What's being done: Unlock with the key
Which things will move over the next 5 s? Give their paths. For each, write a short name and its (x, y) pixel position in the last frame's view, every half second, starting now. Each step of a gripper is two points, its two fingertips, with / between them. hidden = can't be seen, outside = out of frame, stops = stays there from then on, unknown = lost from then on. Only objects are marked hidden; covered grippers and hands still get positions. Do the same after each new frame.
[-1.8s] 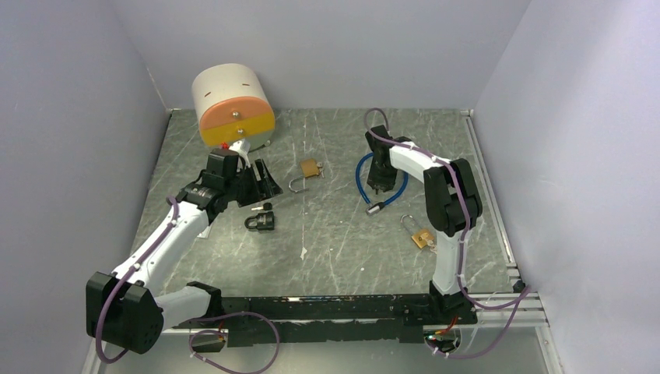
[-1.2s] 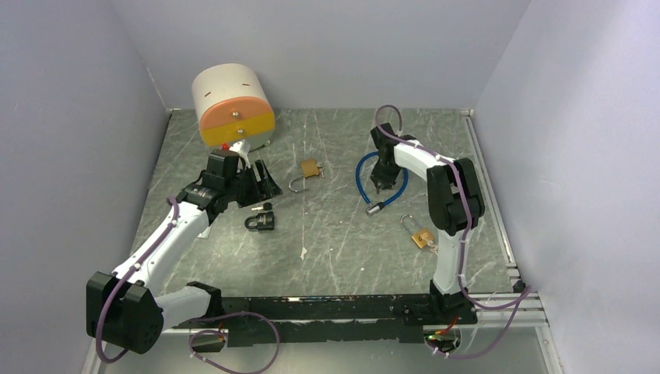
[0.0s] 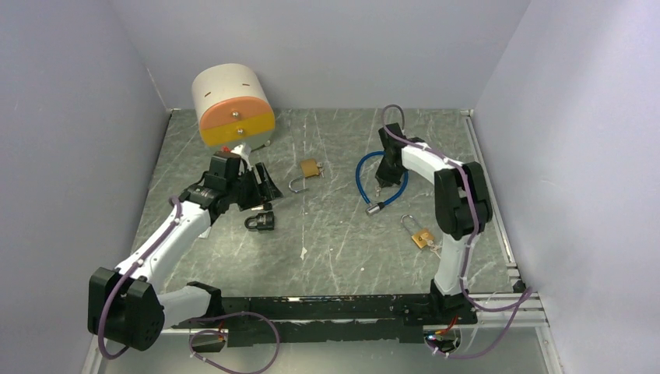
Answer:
small keys on a ring: (378, 191) (349, 185) (320, 187) (306, 193) (304, 191) (302, 192) (301, 192) (299, 193) (299, 193) (299, 191) (294, 180)
robot's left gripper: (263, 201)/(281, 194) (283, 195)/(297, 185) (296, 197)/(303, 174) (298, 192)/(299, 183) (299, 194)/(300, 183) (299, 190)/(300, 185) (299, 201)/(301, 182) (299, 201)/(301, 186) (301, 197)/(301, 190) (300, 189)/(300, 189) (289, 167)/(289, 167)
robot's right gripper: (382, 185)/(382, 185) (354, 177)/(354, 177) (323, 184)/(323, 184) (310, 189)/(310, 189) (308, 188)/(308, 188) (306, 189)/(306, 189) (304, 190)/(304, 190) (303, 189)/(303, 189) (302, 189)/(302, 189) (302, 191)/(302, 191) (302, 182)/(315, 177)

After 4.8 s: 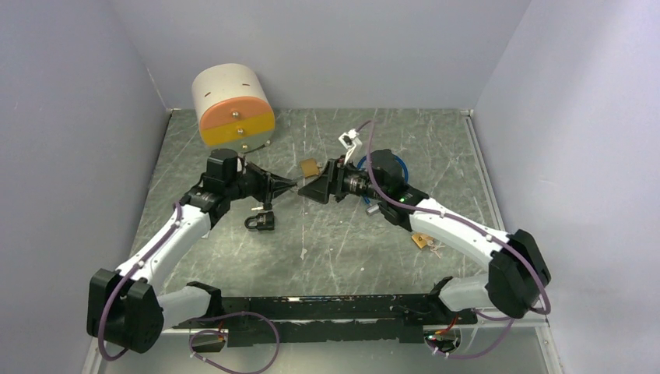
small keys on a ring: (298, 187) (285, 165) (287, 150) (289, 141) (289, 141) (296, 151) (327, 175) (358, 200) hidden hidden hidden
robot's left gripper: (295, 182)/(295, 182) (285, 144)/(285, 144) (283, 128)/(283, 128) (287, 122)/(287, 122) (288, 120)/(288, 120) (288, 123)/(288, 123) (286, 126)/(287, 126) (281, 153)/(293, 149) (363, 183)/(375, 186) (389, 198)/(400, 204) (390, 195)/(395, 200)
robot's right gripper: (299, 191)/(310, 186) (297, 159)/(308, 153) (292, 155)/(298, 149) (296, 147)/(300, 142) (289, 141)/(290, 138) (287, 137)/(288, 137) (288, 141)/(288, 141) (351, 187)/(351, 187) (407, 221)/(407, 221) (423, 232)/(423, 232) (424, 233)/(424, 233)

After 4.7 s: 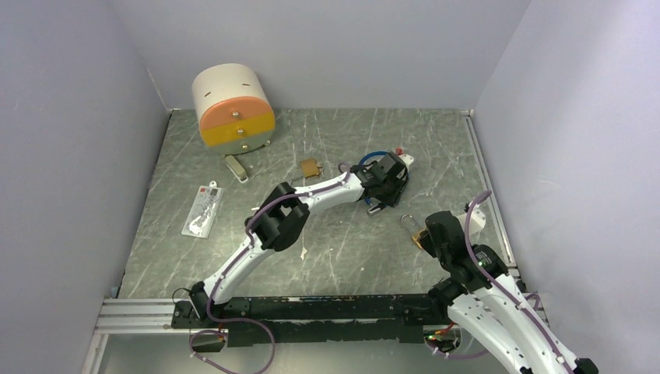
blue cable lock: (382, 183) (381, 182) (375, 179) (376, 189) (356, 188) (341, 191) (337, 193) (343, 173) (346, 153) (348, 144) (349, 139)
small keys on a ring: hidden hidden hidden (399, 223) (389, 220) (381, 217) (370, 214) (348, 210) (348, 200) (344, 189) (343, 187)
robot's left gripper: (390, 199)/(397, 203) (392, 197)/(393, 198) (388, 189)/(388, 189) (382, 187)/(382, 187) (351, 178)/(352, 178) (331, 196)/(335, 190) (326, 204)/(327, 203) (335, 173)/(335, 171) (337, 151)/(337, 150) (337, 145)/(337, 143) (338, 137)/(338, 135)
robot's right gripper: (424, 234)/(424, 234) (424, 232)/(424, 232) (416, 225)/(416, 225) (404, 218)/(404, 218) (391, 214)/(391, 214) (385, 212)/(385, 212) (374, 207)/(374, 207) (348, 209)/(348, 209) (347, 202)/(347, 202) (345, 182)/(345, 182) (344, 182)/(344, 182)

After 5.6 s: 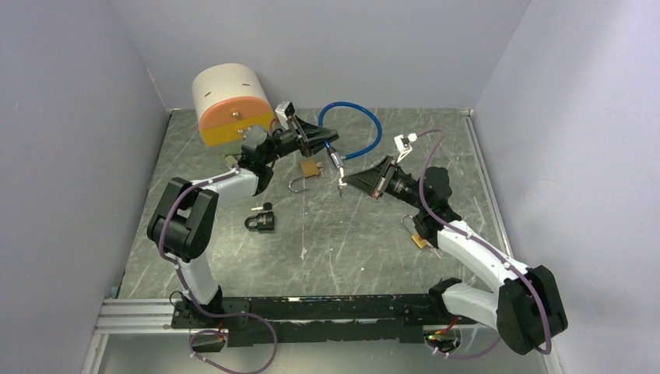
blue cable lock: (350, 133) (349, 127) (348, 122) (347, 117) (347, 112) (350, 107) (346, 114) (343, 117) (340, 109) (327, 79) (316, 79)
small keys on a ring: (341, 184) (339, 178) (337, 175) (335, 170) (334, 164) (337, 162) (330, 165) (334, 168) (337, 167) (337, 159) (332, 157)
robot's left gripper: (338, 134)/(337, 133) (336, 128)/(336, 126) (336, 124)/(335, 122) (335, 117)/(334, 115) (334, 113)/(333, 112) (337, 110)/(337, 108) (334, 116)/(334, 114) (332, 127)/(332, 125) (331, 115)/(331, 114) (318, 99)/(317, 99) (310, 94)/(310, 94)
robot's right gripper: (343, 177)/(343, 177) (342, 172)/(342, 172) (340, 168)/(340, 168) (338, 161)/(338, 161) (334, 153)/(334, 153) (338, 151)/(338, 151) (333, 155)/(333, 155) (337, 163)/(337, 163) (342, 157)/(342, 157) (339, 145)/(338, 146) (343, 145)/(353, 148)

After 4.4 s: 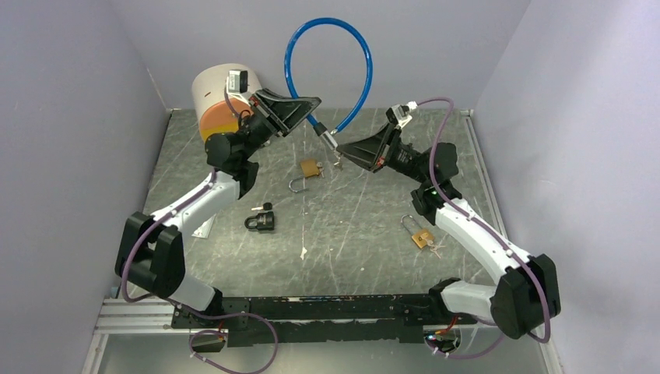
blue cable lock: (329, 80) (318, 74) (311, 97) (305, 105) (306, 106) (310, 106) (315, 102) (320, 97) (330, 109) (339, 121) (350, 135)
small keys on a ring: (338, 159) (334, 156) (323, 160) hidden hidden (324, 172) (328, 172) (331, 172) (328, 182) (324, 193) (321, 202)
robot's left gripper: (319, 99)/(318, 100) (310, 93)/(310, 93) (310, 109)/(311, 109) (305, 114)/(306, 113) (305, 115)/(306, 114) (310, 114)/(311, 113) (311, 109)/(311, 108) (312, 109)/(313, 109) (315, 111)/(315, 111) (313, 128)/(314, 128) (319, 153)/(320, 152)
robot's right gripper: (338, 146)/(338, 146) (346, 143)/(351, 149) (323, 146)/(342, 142) (319, 162)/(329, 157) (317, 162)/(322, 160) (321, 164)/(321, 164) (322, 165)/(327, 160) (337, 146)/(340, 149) (334, 122)/(335, 124) (354, 118)/(355, 118) (386, 146)/(388, 147)

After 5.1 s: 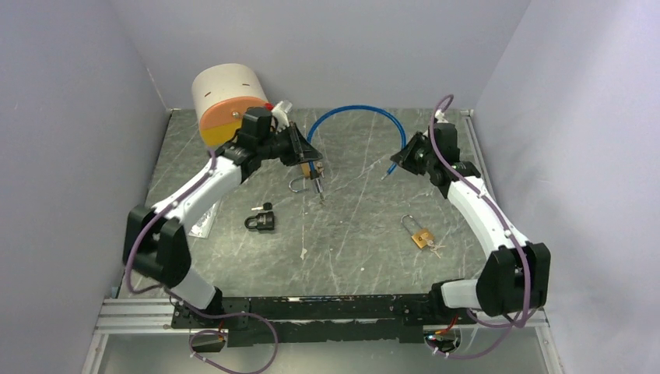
blue cable lock: (357, 144) (345, 151) (332, 158) (324, 163) stops
small keys on a ring: (321, 200) (302, 197) (283, 194) (270, 192) (270, 192) (270, 192) (270, 192) hidden hidden hidden hidden
brass padlock with long closed shackle: (418, 232) (418, 232) (418, 232) (418, 232) (418, 232) (418, 233) (410, 231) (382, 221) (359, 215) stops
robot's left gripper: (319, 156)/(320, 155) (295, 155)/(297, 155) (275, 156)/(282, 155) (271, 163)/(283, 160) (273, 159)/(291, 158) (274, 183)/(296, 181) (273, 188)/(294, 186) (268, 191)/(289, 189) stops
robot's right gripper: (394, 159)/(396, 159) (383, 176)/(384, 177) (365, 177)/(367, 178) (371, 177)/(382, 182) (406, 197)/(426, 207) (414, 232)/(437, 247) (414, 233)/(427, 242) (376, 219)/(388, 225) (370, 203)/(391, 215) (425, 236)/(436, 243) (426, 237)/(427, 238)

